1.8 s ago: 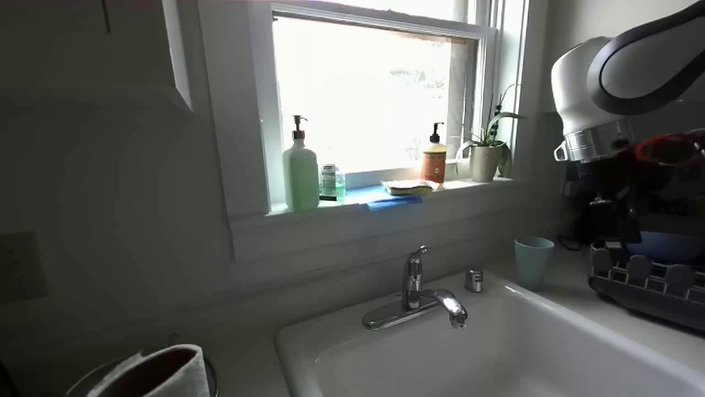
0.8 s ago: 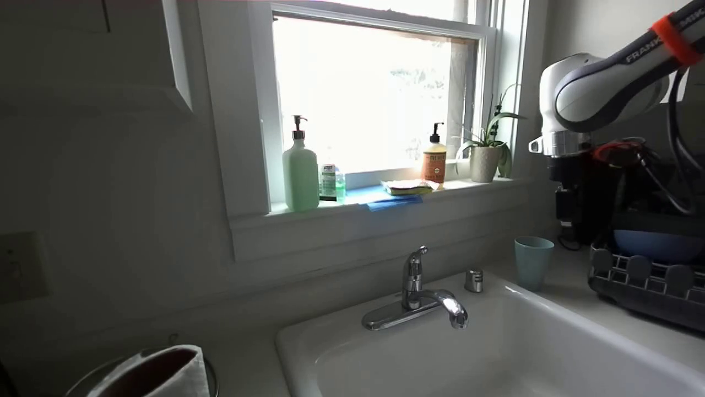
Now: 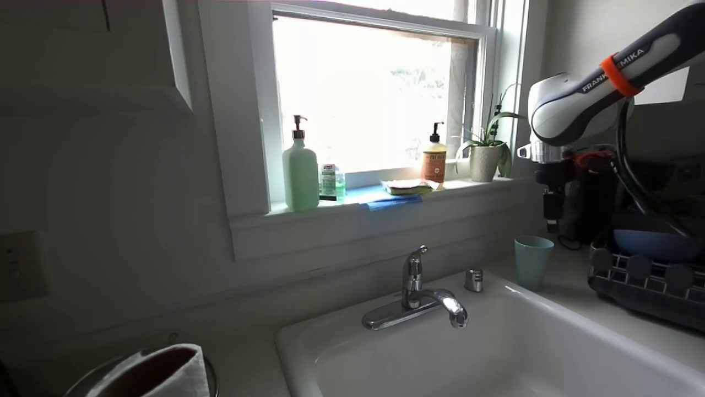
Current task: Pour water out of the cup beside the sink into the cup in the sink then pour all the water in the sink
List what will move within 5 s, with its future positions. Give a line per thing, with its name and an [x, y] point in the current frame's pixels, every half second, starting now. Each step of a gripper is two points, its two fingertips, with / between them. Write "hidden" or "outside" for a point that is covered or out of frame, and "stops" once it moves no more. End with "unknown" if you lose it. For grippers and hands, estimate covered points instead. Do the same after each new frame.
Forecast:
light blue plastic cup: [532, 262] [532, 262] [532, 262] [532, 262] [531, 262] [542, 264] [562, 269] [583, 280] [596, 301] [593, 310] [578, 338]
gripper: [559, 219]/[554, 233] [554, 224]/[551, 237] [547, 230]/[545, 241] [536, 245]/[536, 254] [533, 249]/[533, 252] [534, 244]/[534, 245] [543, 241]/[543, 242] [574, 260]/[575, 261] [584, 281]/[585, 282] [583, 283]/[584, 284] [566, 322]/[567, 323]

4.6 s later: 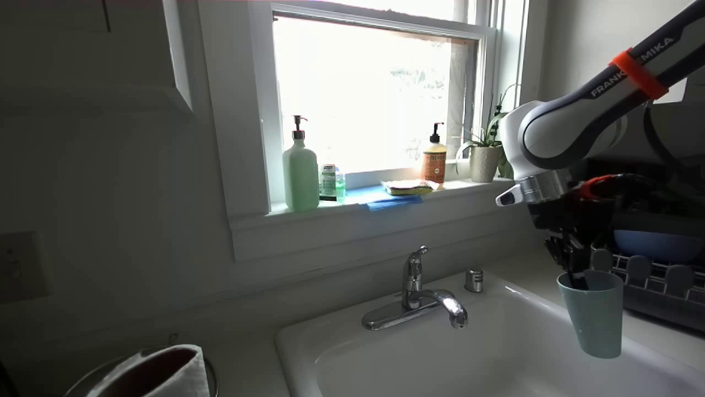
light blue plastic cup: [593, 312] [575, 344] [557, 376] [544, 388] [535, 384] [541, 386] [544, 385] [541, 383] [537, 378] [530, 372] [526, 366]
gripper: [580, 288]/[582, 288] [563, 331]/[565, 332] [546, 361]/[547, 363] [534, 365]/[534, 368] [523, 360]/[523, 362] [528, 364]/[529, 367] [531, 365]/[532, 368] [533, 355]/[534, 358] stops

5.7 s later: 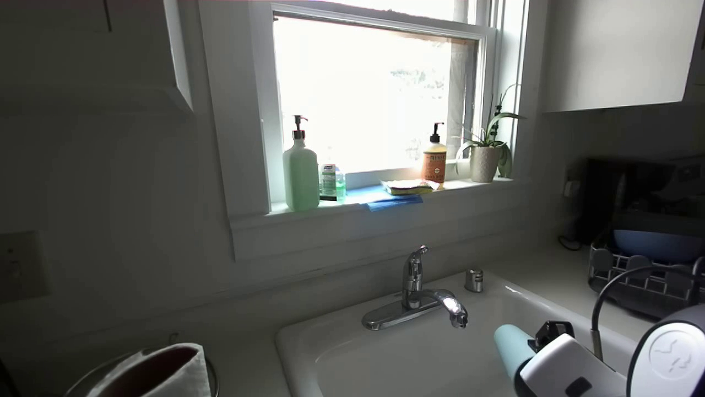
light blue plastic cup: [520, 357] [520, 356] [520, 354] [521, 356] [520, 364] [522, 381] [547, 350] [554, 297] [560, 269] [570, 259] [580, 251]
gripper: [531, 346]/[531, 349] [531, 344]/[531, 346] [532, 344]/[532, 347] [533, 346]/[533, 348] [532, 353]/[532, 356] [524, 365]/[525, 368] [535, 323]/[536, 325] [545, 275]/[545, 277] [557, 249]/[557, 251] [573, 238]/[573, 239] [584, 235]/[584, 236]

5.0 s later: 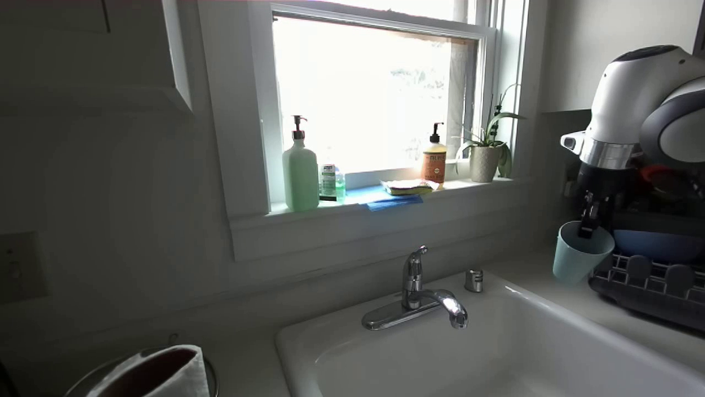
light blue plastic cup: [580, 251] [569, 252] [557, 253] [540, 250] [533, 257] [535, 261] [535, 261] [535, 261] [535, 261] [535, 261] hidden
gripper: [584, 235]/[584, 236] [592, 250]/[591, 251] [570, 240]/[569, 241] [556, 241]/[554, 241] [551, 247]/[549, 247] [555, 244]/[541, 245] [561, 219]/[532, 224] [577, 222]/[555, 231] [587, 278]/[584, 295] [587, 351]/[605, 382] outside

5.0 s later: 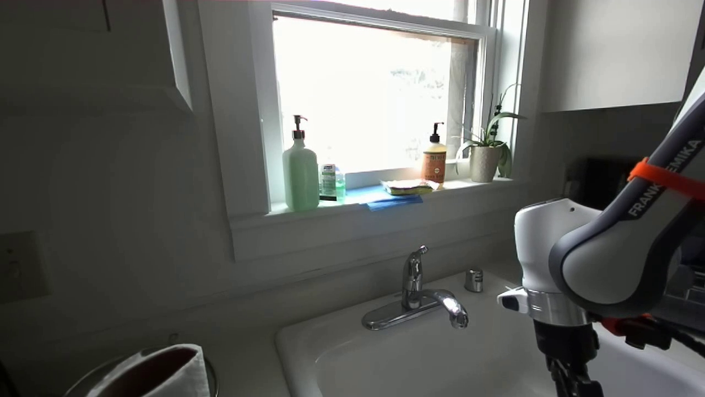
light blue plastic cup: hidden hidden hidden hidden hidden hidden [517, 378] [515, 345] [516, 333] [517, 320] [516, 304]
gripper: outside outside outside outside outside outside [511, 356]/[511, 358] [506, 318]/[507, 320] [506, 317]/[507, 319] [508, 304]/[509, 306] [510, 285]/[510, 287]

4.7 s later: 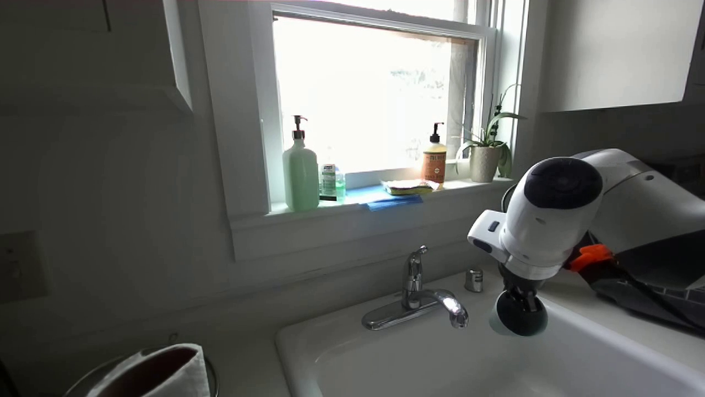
light blue plastic cup: [518, 314] [515, 296] [512, 277] [509, 258] [503, 235] [502, 227] [503, 225] [511, 253] [540, 261] [567, 268] [593, 264]
gripper: [507, 294]/[508, 296] [510, 273]/[511, 275] [509, 254]/[510, 256] [509, 238]/[509, 240] [507, 218]/[507, 220] [506, 199]/[506, 201] [509, 202]/[509, 203] [511, 238]/[511, 240] [531, 237]/[531, 239] [562, 252]/[563, 254] [580, 237]/[581, 239]

